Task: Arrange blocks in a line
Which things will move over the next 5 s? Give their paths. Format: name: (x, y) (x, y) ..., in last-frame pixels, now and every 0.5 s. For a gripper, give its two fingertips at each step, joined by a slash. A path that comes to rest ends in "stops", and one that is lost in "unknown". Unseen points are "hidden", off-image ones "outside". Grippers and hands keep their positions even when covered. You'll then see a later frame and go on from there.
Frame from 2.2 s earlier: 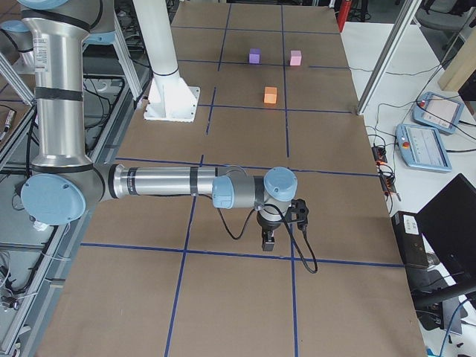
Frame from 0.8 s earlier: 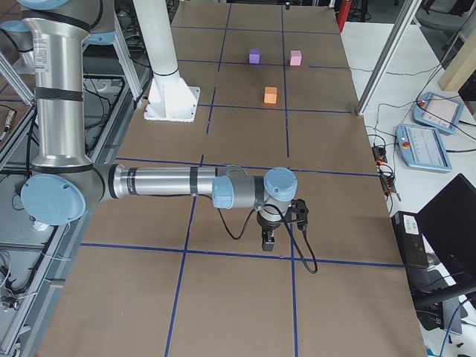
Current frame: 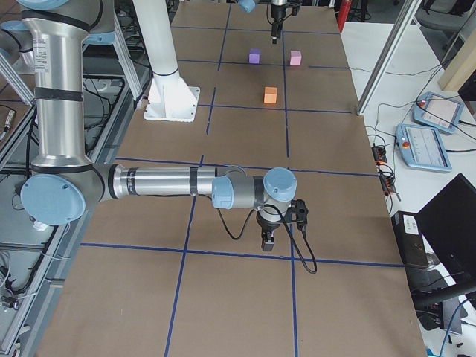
orange block: (271, 95) (271, 95) (271, 95) (271, 95) (271, 95) (271, 95) (271, 94) (271, 93) (274, 78) (276, 61) (278, 49)
right gripper: (274, 44)/(274, 38) (273, 60)/(273, 54) (272, 77)/(272, 70) (271, 89)/(271, 82) (270, 93)/(270, 85) (270, 96)/(270, 89) (271, 96)/(271, 89) (271, 96)/(271, 89) (274, 81)/(274, 74) (276, 64)/(276, 58) (278, 52)/(278, 46)

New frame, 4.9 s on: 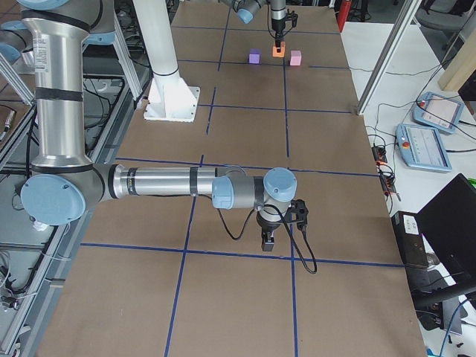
orange block: (278, 49) (278, 50) (278, 50) (277, 51) (276, 52) (275, 53) (274, 54) (273, 55) stops

